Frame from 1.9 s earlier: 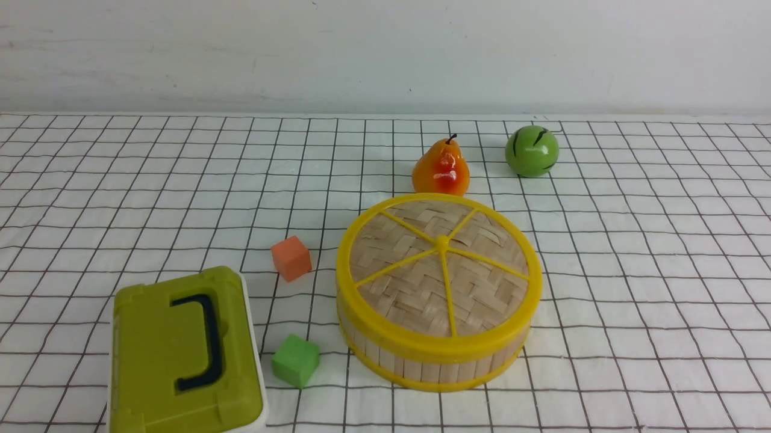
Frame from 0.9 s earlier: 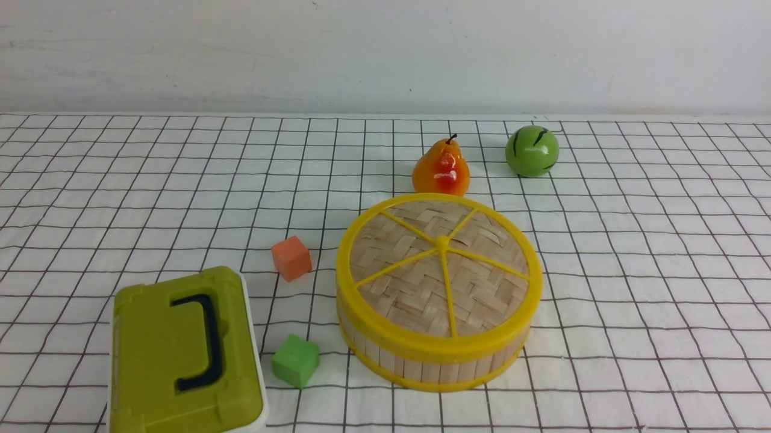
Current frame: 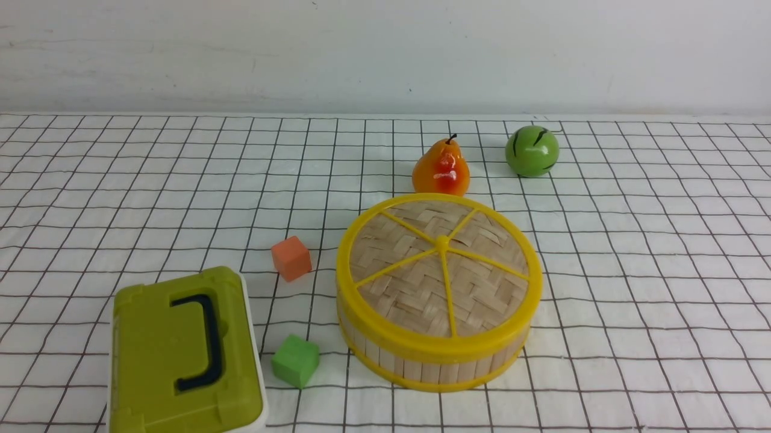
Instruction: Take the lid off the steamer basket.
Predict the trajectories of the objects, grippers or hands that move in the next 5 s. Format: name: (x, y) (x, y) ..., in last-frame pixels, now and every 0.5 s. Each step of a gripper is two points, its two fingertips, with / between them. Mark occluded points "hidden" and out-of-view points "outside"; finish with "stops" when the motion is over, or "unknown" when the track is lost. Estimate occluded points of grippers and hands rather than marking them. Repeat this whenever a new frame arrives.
yellow-rimmed woven steamer lid: (438, 272) (438, 272) (438, 272) (438, 272) (438, 272) (438, 272) (528, 246) (639, 214) (693, 239) (674, 295) (662, 314)
robot's right gripper: outside outside outside (694, 289)/(694, 288) (508, 223)/(514, 215) (424, 244)/(450, 223) (438, 251)/(446, 244) (582, 121)/(593, 113) (711, 218)/(724, 216) (665, 286)/(677, 284) (655, 298)/(680, 296)

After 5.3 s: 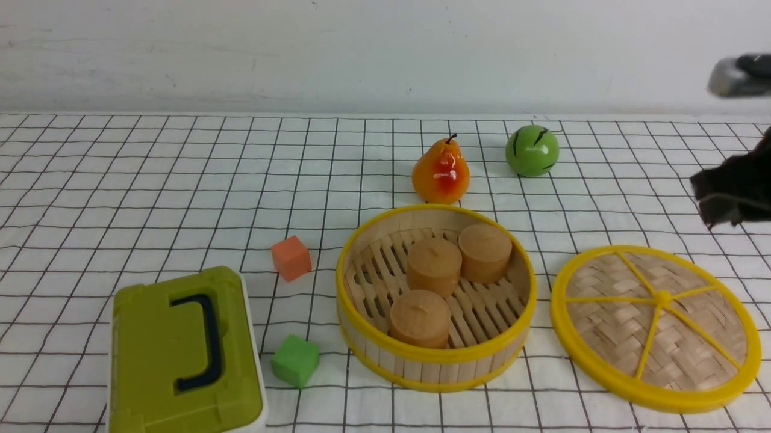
robot's right gripper: (700, 217)/(725, 215) outside outside outside outside outside outside outside stops

